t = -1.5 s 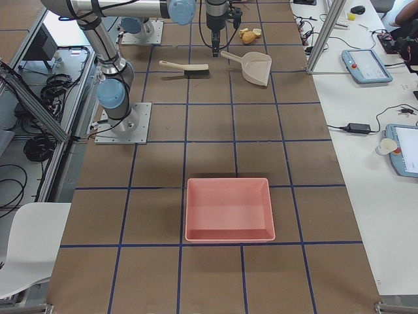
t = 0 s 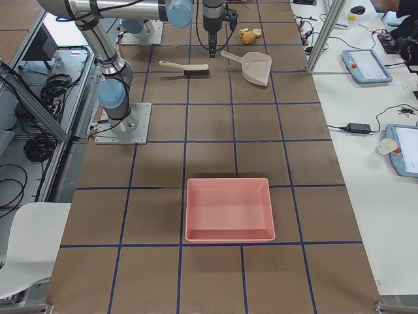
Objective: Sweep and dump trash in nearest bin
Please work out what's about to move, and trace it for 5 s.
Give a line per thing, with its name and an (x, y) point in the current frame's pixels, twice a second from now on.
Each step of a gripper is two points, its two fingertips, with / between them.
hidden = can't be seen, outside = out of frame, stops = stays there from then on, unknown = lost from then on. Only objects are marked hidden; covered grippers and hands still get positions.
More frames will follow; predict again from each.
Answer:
robot's left gripper: outside outside outside/(233, 4) (233, 10)/(232, 18) (230, 30)/(228, 39) (229, 43)/(226, 52) (229, 51)/(226, 59) (230, 54)/(227, 61) (229, 57)/(227, 62) stops
robot's right gripper: (213, 43)/(213, 57) (217, 42)/(217, 56) (217, 42)/(217, 57) (217, 43)/(216, 57) (211, 41)/(209, 55) (204, 45)/(201, 58) (196, 49)/(193, 61) (188, 49)/(184, 60) (187, 51)/(183, 62) (181, 57)/(180, 67) (179, 57)/(178, 67)

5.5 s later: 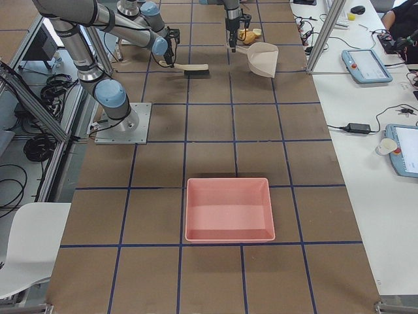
beige hand brush with black bristles: (187, 67) (187, 67) (187, 67) (193, 60) (199, 52) (210, 44) (230, 42) (249, 40) (253, 39) (253, 39) (251, 36)
beige dustpan: (259, 58) (263, 39) (259, 22) (252, 15) (245, 10) (240, 8) (242, 10) (244, 13) (245, 15) (246, 18) (246, 19)
robot's left gripper: (234, 50)/(233, 53) (240, 30)/(239, 33) (235, 10)/(233, 12) outside outside outside outside outside outside outside (237, 1)/(233, 1)
robot's right gripper: (173, 57)/(173, 68) (171, 59)/(171, 70) (171, 60)/(171, 70) (172, 64)/(172, 68) (177, 57)/(178, 60) (193, 42)/(193, 45) (218, 37)/(218, 40) (235, 36)/(235, 39) (243, 37)/(244, 40) (243, 36)/(243, 39) (236, 36)/(236, 39)

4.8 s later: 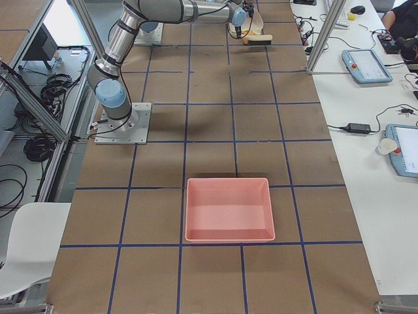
beige hand brush with black bristles: (253, 39) (246, 33) (239, 27) (242, 27) (247, 29) (252, 30) (253, 34) (249, 34) (238, 22) (233, 15) (234, 15)
orange-brown potato-like lump: (248, 35) (243, 28) (237, 21) (238, 20) (240, 21) (242, 21) (243, 23) (244, 24) hidden hidden hidden
small croissant piece: (243, 32) (243, 26) (244, 21) (244, 20) (245, 20) (245, 20) (246, 20) (246, 20) hidden hidden hidden
robot's right gripper: (238, 36)/(239, 39) (231, 35)/(232, 37) (223, 25)/(223, 28) (217, 14)/(217, 17) (216, 8)/(217, 11) (235, 26)/(236, 28) (241, 35)/(242, 38) (234, 32)/(235, 35) (222, 21)/(223, 24) (213, 14)/(214, 17) (216, 18)/(217, 20)

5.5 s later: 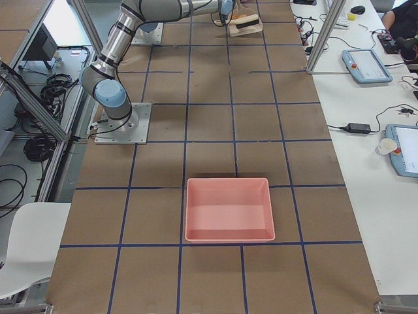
beige hand brush with black bristles: (241, 22) (244, 22) (248, 21) (253, 27) (260, 37) (244, 43) (224, 48) (210, 52) (205, 57) (200, 61) (192, 63)
orange-brown potato-like lump: (240, 18) (241, 21) (242, 24) (245, 24) (249, 20) hidden hidden hidden hidden hidden hidden
robot's left gripper: (236, 4)/(232, 4) (236, 4)/(232, 4) (237, 5)/(233, 5) (236, 7)/(232, 7) (236, 6)/(232, 7) outside outside outside outside outside outside
robot's right gripper: (224, 23)/(225, 26) (226, 26)/(226, 29) (229, 24)/(230, 27) (238, 27)/(238, 30) (244, 40)/(245, 42) (231, 43)/(232, 45) (207, 44)/(208, 47) (186, 49)/(186, 52) (186, 56)/(186, 59) (183, 59)/(183, 62) (175, 61)/(175, 63)

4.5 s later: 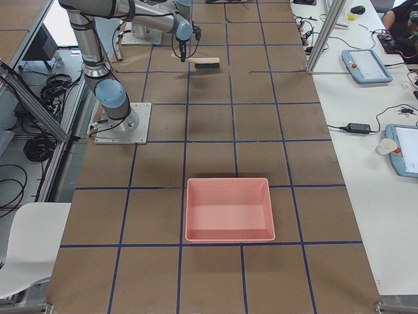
beige hand brush with black bristles: (200, 61) (191, 63) (186, 63) (182, 63) (182, 64) (182, 65) stops
robot's right gripper: (182, 59)/(183, 62) (174, 61)/(174, 63) (167, 60)/(167, 62) (165, 61)/(166, 63) (165, 62)/(165, 65) (165, 62)/(166, 65) (165, 63)/(165, 65) (165, 63)/(166, 65) (166, 63)/(166, 65) (166, 61)/(166, 67) (174, 50)/(175, 58)

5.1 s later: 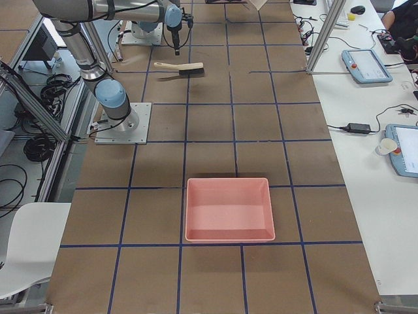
beige dustpan: (257, 0) (257, 4) (256, 11) (255, 18) (255, 32) (255, 46) (254, 58) (252, 66) (251, 69) stops
robot's left gripper: outside outside outside (230, 9)/(229, 12) (229, 23)/(228, 25) (230, 36)/(228, 39) (229, 49)/(228, 52) (227, 58)/(226, 61) (227, 57)/(226, 60) (232, 31)/(231, 39) (225, 3)/(224, 11)
robot's right gripper: (176, 47)/(177, 56) (192, 41)/(193, 52) (203, 40)/(204, 52) (213, 41)/(213, 53) (218, 45)/(217, 58) stops

